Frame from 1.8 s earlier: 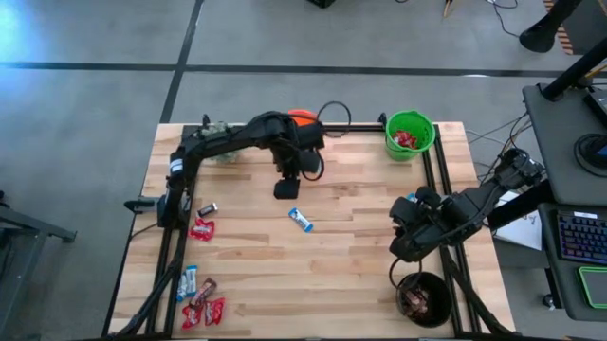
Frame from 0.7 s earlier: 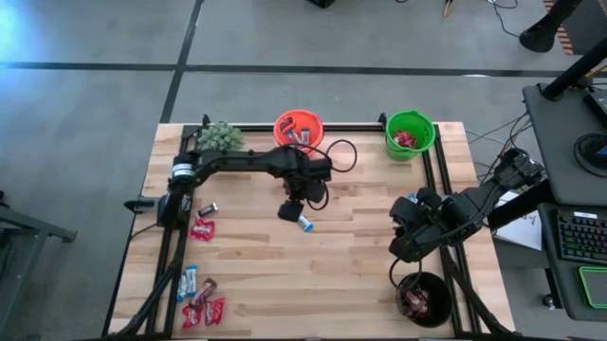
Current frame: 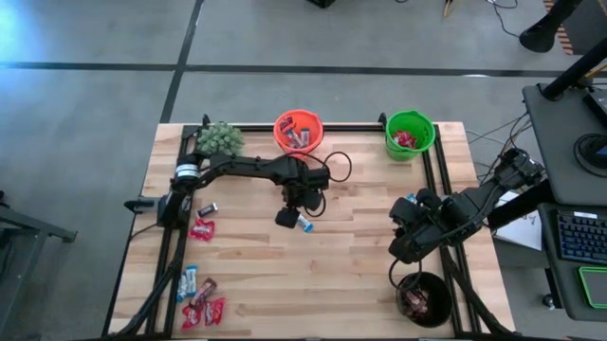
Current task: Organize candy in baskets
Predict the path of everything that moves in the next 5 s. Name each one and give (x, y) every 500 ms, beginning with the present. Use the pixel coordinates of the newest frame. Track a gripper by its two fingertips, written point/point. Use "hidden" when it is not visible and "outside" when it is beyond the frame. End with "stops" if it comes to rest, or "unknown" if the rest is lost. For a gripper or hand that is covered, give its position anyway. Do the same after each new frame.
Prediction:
blue and white candy bar: (301, 220) (301, 220) (302, 219) (305, 213) (308, 202) (311, 191) (310, 176) (308, 161) (308, 143) (304, 124) (300, 121)
robot's left gripper: (299, 205)/(294, 216) (302, 213)/(297, 223) (301, 215)/(296, 225) (298, 219)/(298, 220) (297, 213)/(297, 213) (303, 193)/(303, 193) (302, 178)/(302, 178) (302, 162)/(302, 163) (300, 145)/(300, 145) (296, 122)/(296, 122) (294, 116)/(294, 121)
robot's right gripper: (395, 230)/(399, 222) (395, 230)/(400, 222) (395, 232)/(400, 224) (395, 231)/(400, 224) (387, 234)/(391, 227) (381, 227)/(388, 216) (369, 198)/(379, 187) (356, 173)/(367, 164) (366, 154)/(375, 146) stops

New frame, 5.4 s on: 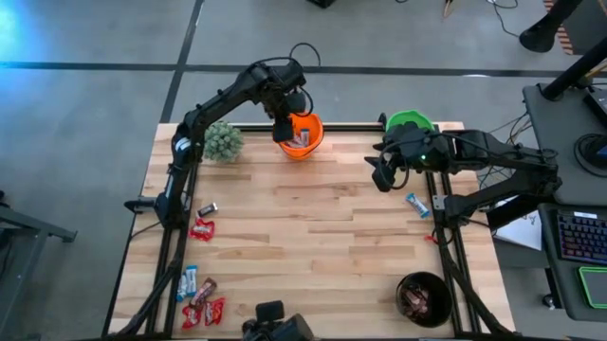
robot's left gripper: (287, 119)/(288, 129) (286, 134)/(288, 142) (281, 127)/(284, 136) (267, 123)/(271, 132) (241, 153)/(245, 162) (219, 178)/(224, 187) (208, 192)/(213, 200) (205, 202)/(210, 210) (203, 202)/(208, 211) (206, 202)/(210, 210) (210, 203)/(215, 210)

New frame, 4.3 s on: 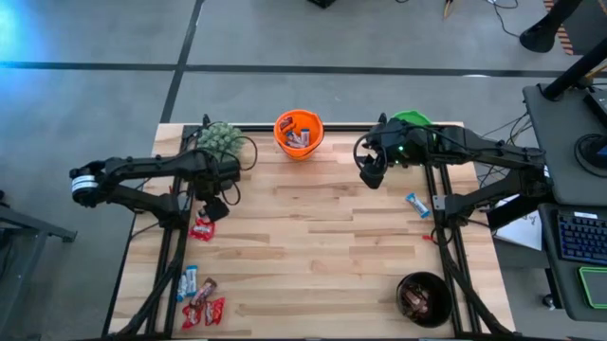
robot's left gripper: (208, 201)/(212, 209) (206, 204)/(210, 211) (210, 204)/(215, 211) (209, 207)/(215, 213) (207, 206)/(213, 212) (205, 208)/(211, 214) (205, 209)/(211, 215) (208, 212)/(209, 214) (216, 205)/(216, 205) (238, 185)/(238, 185) (258, 162)/(258, 162)
robot's right gripper: (356, 158)/(362, 147) (354, 161)/(361, 151) (355, 161)/(361, 151) (354, 161)/(361, 151) (354, 166)/(359, 156) (354, 166)/(359, 156) (353, 169)/(358, 159) (353, 169)/(358, 159) (353, 169)/(358, 159) (350, 167)/(355, 157) (349, 166)/(354, 156)

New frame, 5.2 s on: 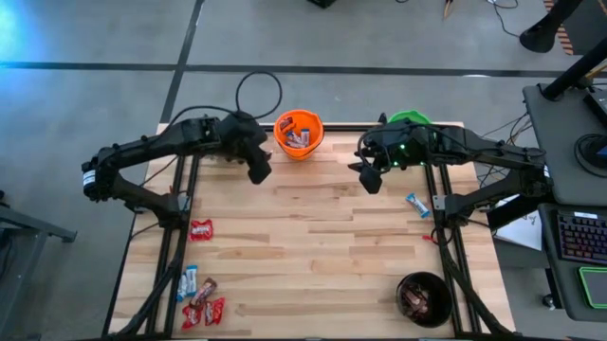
dark brown chocolate bar: hidden hidden (304, 136) (314, 141) (331, 151) (340, 152) (340, 151) (341, 151) (354, 152) (375, 170) (389, 204)
robot's left gripper: (268, 157)/(268, 158) (296, 150)/(296, 150) (306, 143)/(306, 143) (314, 145)/(314, 145) (332, 152)/(332, 152) (342, 150)/(342, 151) (341, 148)/(341, 148) (341, 149)/(341, 149) (335, 147)/(334, 152) (315, 135)/(314, 144) (304, 143)/(302, 152)
robot's right gripper: (349, 166)/(354, 156) (344, 158)/(348, 147) (339, 159)/(341, 146) (332, 156)/(333, 143) (327, 161)/(329, 148) (335, 163)/(336, 150) (336, 162)/(336, 152) (336, 157)/(336, 156) (355, 158)/(355, 158) (381, 179)/(381, 179) (391, 213)/(391, 213)

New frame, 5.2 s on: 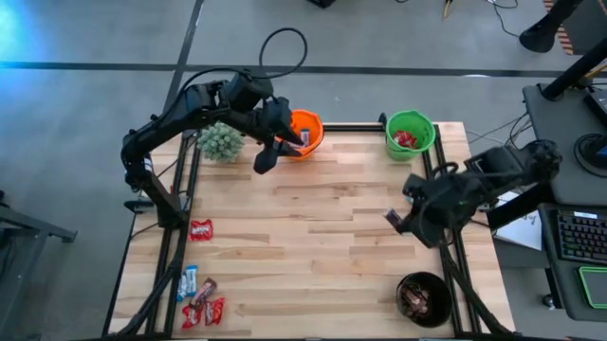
dark brown chocolate bar: (394, 219) (406, 261) (416, 281) (419, 295) (416, 300) stops
robot's left gripper: (303, 146)/(301, 155) (301, 148)/(299, 157) (300, 149)/(298, 158) (295, 153)/(293, 161) (284, 158)/(283, 166) (268, 160)/(270, 170) (262, 158)/(270, 169) (258, 174)/(267, 184) (258, 177)/(269, 187) (242, 194)/(254, 203) (225, 210)/(236, 217)
robot's right gripper: (398, 229)/(399, 229) (413, 271)/(414, 270) (431, 298)/(431, 297) (435, 303)/(437, 300) (427, 287)/(432, 280) (408, 248)/(411, 241) (412, 227)/(414, 219) (424, 216)/(424, 208) (428, 214)/(428, 206) stops

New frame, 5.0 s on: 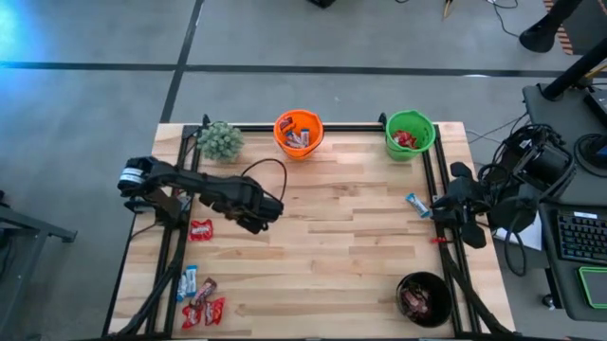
red wrapped candy: (201, 230) (201, 230) (201, 230) (201, 230) (201, 230) (201, 230) (200, 230) (202, 228) (209, 221) (212, 221) hidden
robot's left gripper: (225, 210)/(236, 217) (209, 221)/(222, 226) (210, 229)/(222, 231) (202, 235)/(214, 237) (203, 231)/(216, 233) (199, 228)/(211, 229) (201, 229)/(210, 230) (206, 228)/(206, 228) (217, 223)/(217, 223) (216, 221)/(217, 221) (232, 213)/(232, 213)
robot's right gripper: (431, 217)/(429, 209) (432, 219)/(430, 211) (432, 220)/(431, 212) (433, 221)/(431, 213) (432, 221)/(431, 214) (429, 225)/(428, 217) (428, 226)/(427, 219) (431, 227)/(430, 219) (431, 227)/(429, 218) (428, 219)/(426, 211) (423, 207)/(423, 199)

